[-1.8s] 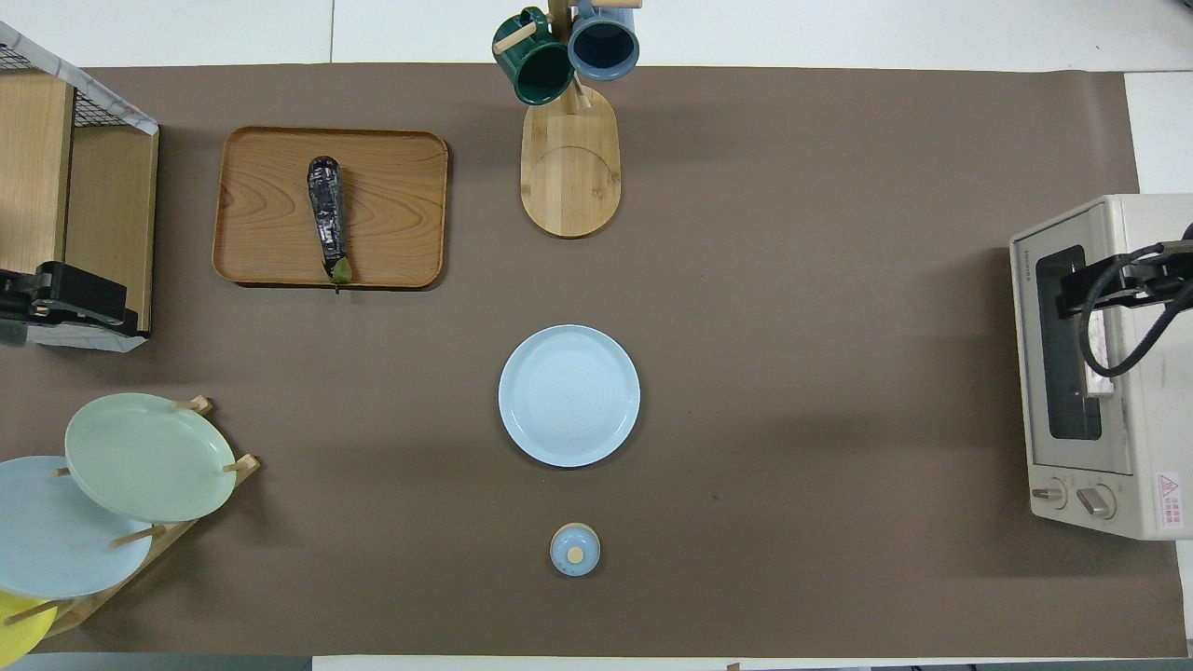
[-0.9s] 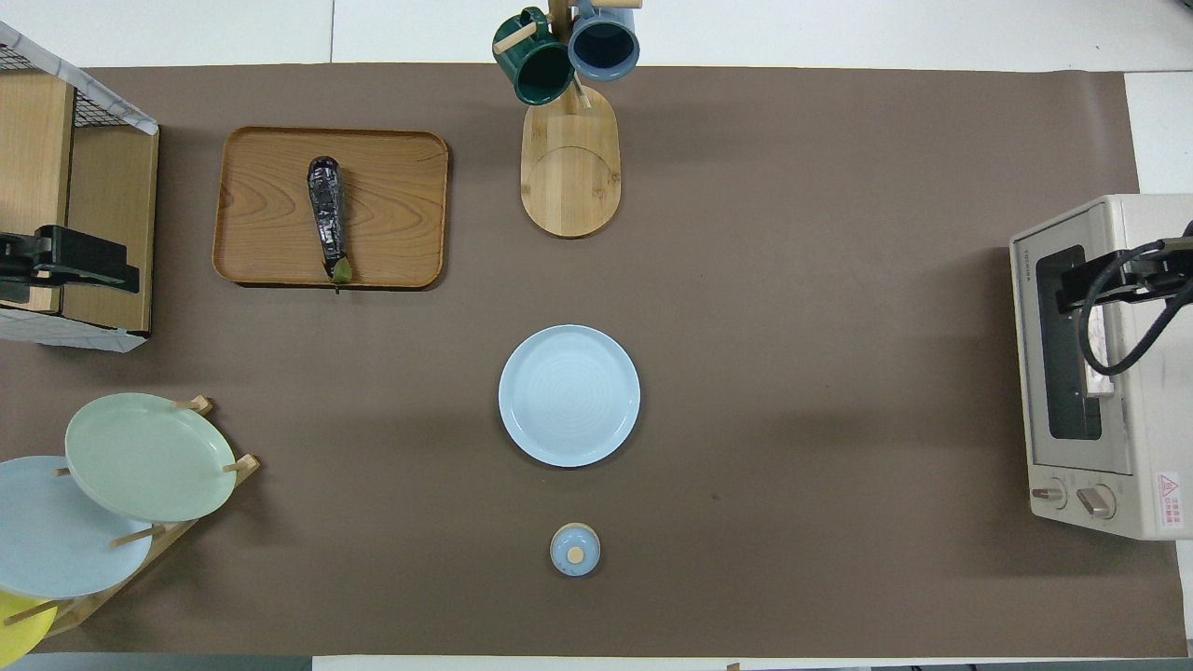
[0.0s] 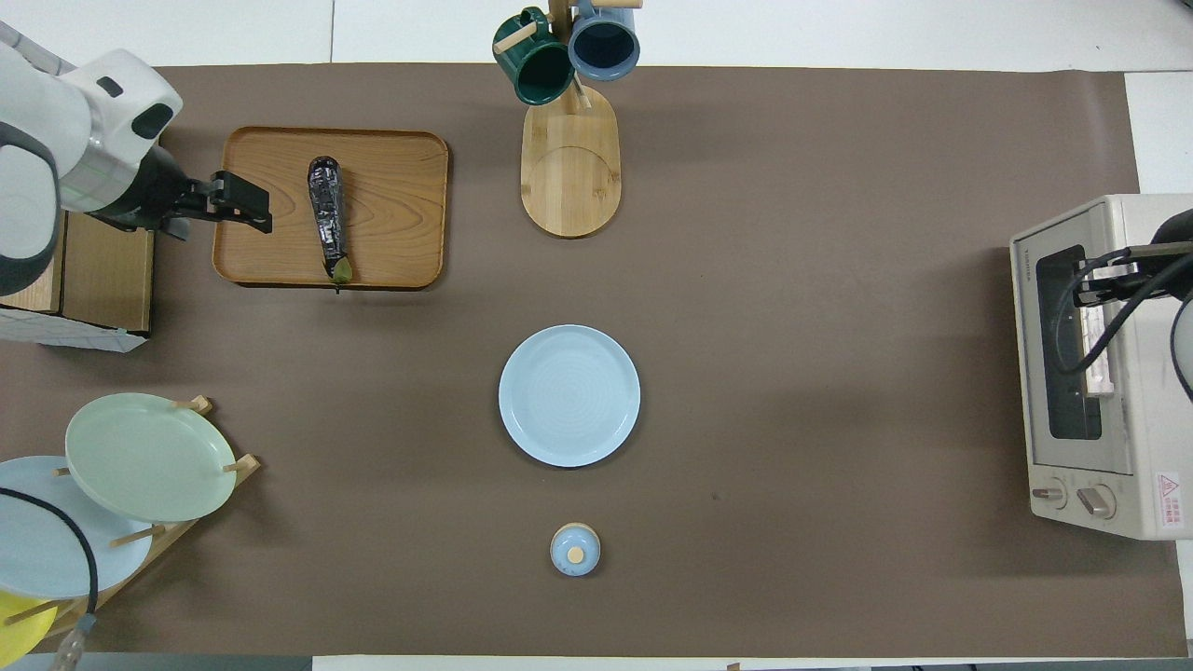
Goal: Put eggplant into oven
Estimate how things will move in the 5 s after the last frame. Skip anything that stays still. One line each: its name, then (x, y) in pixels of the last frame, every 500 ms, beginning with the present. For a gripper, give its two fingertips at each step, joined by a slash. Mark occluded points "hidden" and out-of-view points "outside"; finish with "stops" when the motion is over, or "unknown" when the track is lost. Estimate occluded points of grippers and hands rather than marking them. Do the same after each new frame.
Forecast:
dark purple eggplant: (328, 218) (328, 218) (328, 218) (325, 215) (410, 279) (503, 349) (561, 395) (561, 399) hidden (561, 399) (562, 399)
oven door with glass window: (1070, 341) (1070, 341) (1047, 341) (1001, 344) (987, 347) (975, 349) stops
robot's left gripper: (308, 196)/(239, 205) (342, 179)/(279, 185) (346, 192)/(298, 196) (329, 185)/(302, 188) (392, 227)/(360, 232) (565, 340)/(536, 343) (568, 358)/(538, 360) (498, 306)/(424, 313) (311, 254)/(230, 262) (212, 255)/(120, 264) (173, 278)/(73, 288)
robot's right gripper: (1085, 311)/(1084, 311) (1086, 321)/(1085, 321) (1057, 321)/(1056, 321) (934, 323)/(933, 323) (893, 329)/(892, 329) (843, 328)/(842, 328) (782, 328)/(739, 322) (707, 326)/(663, 321) (510, 375)/(465, 369) (513, 398)/(469, 395) (512, 414)/(500, 414)

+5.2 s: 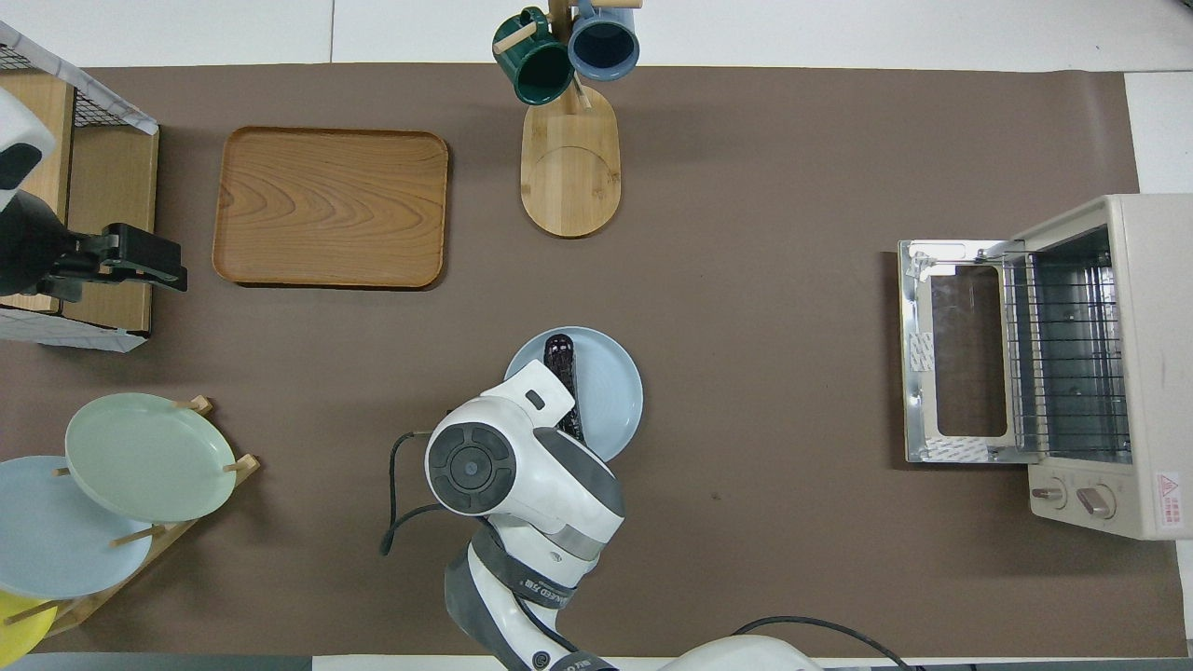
dark purple eggplant: (563, 399) (678, 362) (818, 296) hidden hidden hidden (1089, 330) (1089, 330) (1089, 330) hidden hidden
light blue plate: (574, 395) (673, 365) (843, 310) (1062, 329) (1059, 339) hidden (1074, 345) (1074, 345) (1074, 345) hidden hidden
oven door with glass window: (967, 350) (967, 350) (967, 350) (967, 350) (967, 350) (967, 350) (967, 350) (968, 350) (978, 348) (1015, 343) (1050, 341)
robot's right gripper: (515, 414)/(511, 414) (598, 362)/(596, 362) (837, 325)/(835, 325) (994, 348)/(992, 348) (998, 352)/(971, 358) (896, 337)/(890, 338) (874, 357)/(873, 357) (883, 361)/(882, 361) (901, 353)/(900, 353) (997, 336)/(997, 337) (1092, 339)/(1087, 341)

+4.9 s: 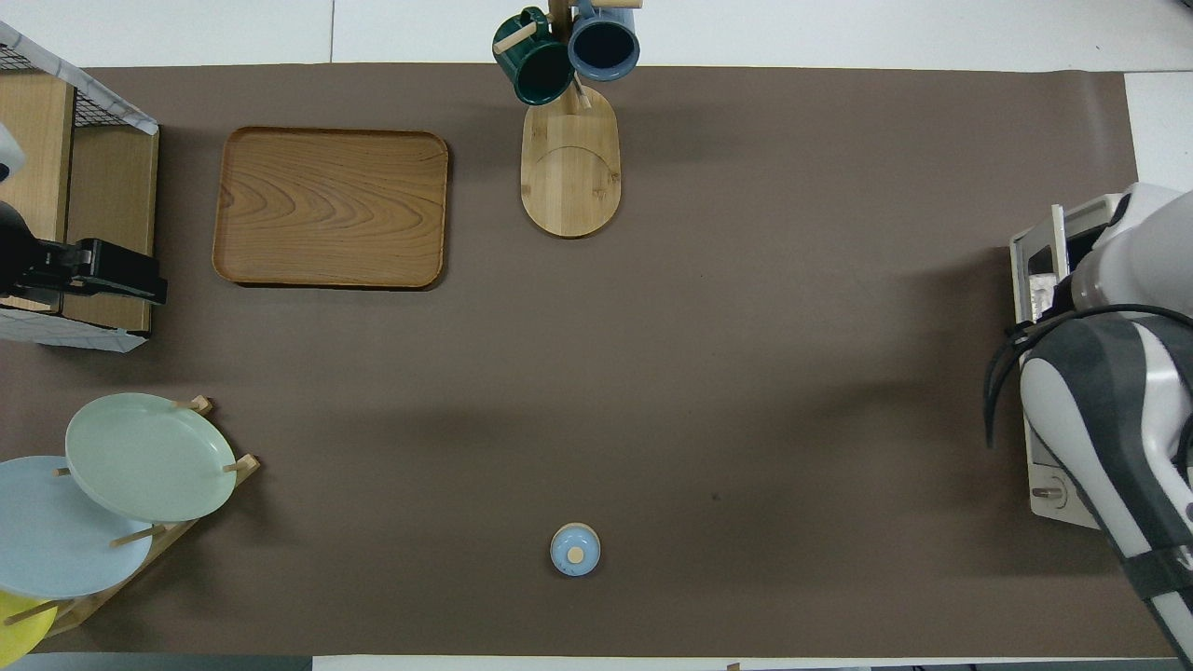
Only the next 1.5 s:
oven door with glass window: (1044, 341) (1070, 341) stops
robot's right gripper: (1087, 334)/(1083, 336) (1127, 319)/(1091, 327) (1154, 311)/(1057, 323) (1158, 298)/(1059, 307)

